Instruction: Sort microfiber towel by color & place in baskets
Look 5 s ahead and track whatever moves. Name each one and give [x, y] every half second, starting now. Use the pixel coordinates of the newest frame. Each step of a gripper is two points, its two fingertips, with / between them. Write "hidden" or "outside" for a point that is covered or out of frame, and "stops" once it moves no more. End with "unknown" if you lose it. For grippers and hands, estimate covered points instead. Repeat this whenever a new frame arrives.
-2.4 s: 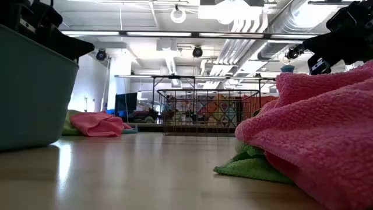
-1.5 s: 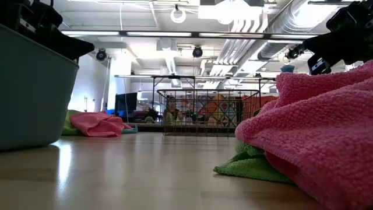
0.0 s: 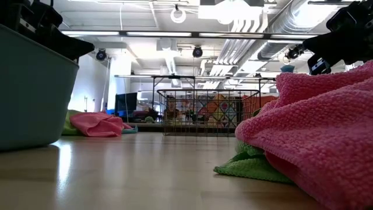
robot's left gripper: [94, 48]/[94, 48] [94, 48]/[94, 48] [94, 48]/[94, 48] [94, 48]/[94, 48] [94, 48]/[94, 48] [94, 48]/[94, 48] [94, 46]/[94, 46] [103, 36]/[103, 33] [111, 48]/[118, 45] [95, 86]/[105, 87] [91, 109]/[101, 111]

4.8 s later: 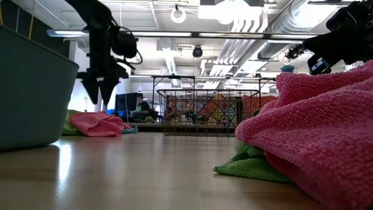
pink microfiber towel: [99, 124] [99, 124] [101, 117] [108, 91] [120, 53] [91, 22] [47, 16] [20, 15] hidden hidden hidden
robot's left gripper: [95, 104]/[104, 105] [92, 113]/[101, 114] [92, 109]/[92, 109] [117, 44]/[117, 44] [129, 3]/[129, 3] outside outside outside outside outside outside

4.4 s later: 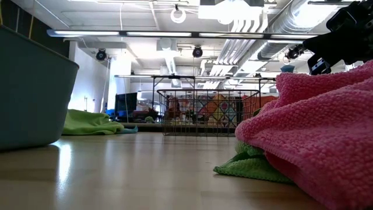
robot's left gripper: outside outside outside outside outside outside outside outside outside [183, 10]/outside [165, 0]/outside
robot's right gripper: [305, 45]/[305, 45] [305, 45]/[305, 45] [305, 45]/[305, 45] [305, 45]/[305, 45] [305, 45]/[305, 45] [305, 45]/[305, 45] [305, 45]/[305, 45] [305, 45]/[305, 45] [305, 45]/[305, 45] [305, 44]/[305, 44] [301, 2]/[301, 3]

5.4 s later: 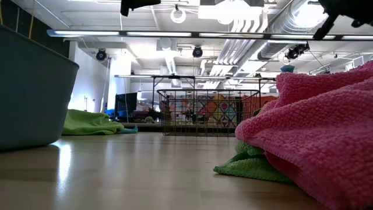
pink microfiber towel: [323, 133] [323, 133] [323, 133] [323, 133] [323, 133] [323, 133] [323, 133] [322, 130] [308, 110] [248, 38] [178, 12]
robot's left gripper: [161, 2]/outside [159, 5]/outside [149, 2]/outside [146, 6]/outside [145, 11]/outside [163, 8]/outside [163, 15]/outside [163, 14]/outside [163, 13]/outside outside outside
robot's right gripper: outside outside outside outside outside/[282, 36] [323, 64]/[297, 90] [314, 74]/[291, 92] [317, 86]/[303, 93] [307, 39]/[306, 39] outside outside

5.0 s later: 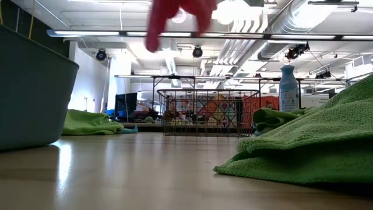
pink microfiber towel: [178, 12] [180, 17] [174, 16] [176, 19] [121, 24] [62, 23] [23, 17] hidden hidden hidden [2, 24]
robot's right gripper: outside outside outside outside outside outside/[249, 6] [256, 13]/[260, 23] [251, 8]/[255, 19] stops

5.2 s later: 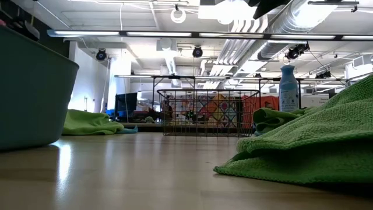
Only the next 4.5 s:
robot's left gripper: outside outside outside outside [43, 12]/outside [122, 21]/[129, 9] [109, 52]/[119, 50] [95, 71]/[106, 72] [80, 91]/[92, 93] [82, 101]/[94, 102]
robot's right gripper: [250, 7]/[254, 19] [250, 7]/[254, 19] [250, 7]/[254, 19] [250, 8]/[254, 19] [251, 8]/[254, 19] [250, 7]/[254, 19] [241, 10]/[249, 20] [237, 20]/[249, 29] [244, 38]/[254, 43] [241, 39]/[249, 44]

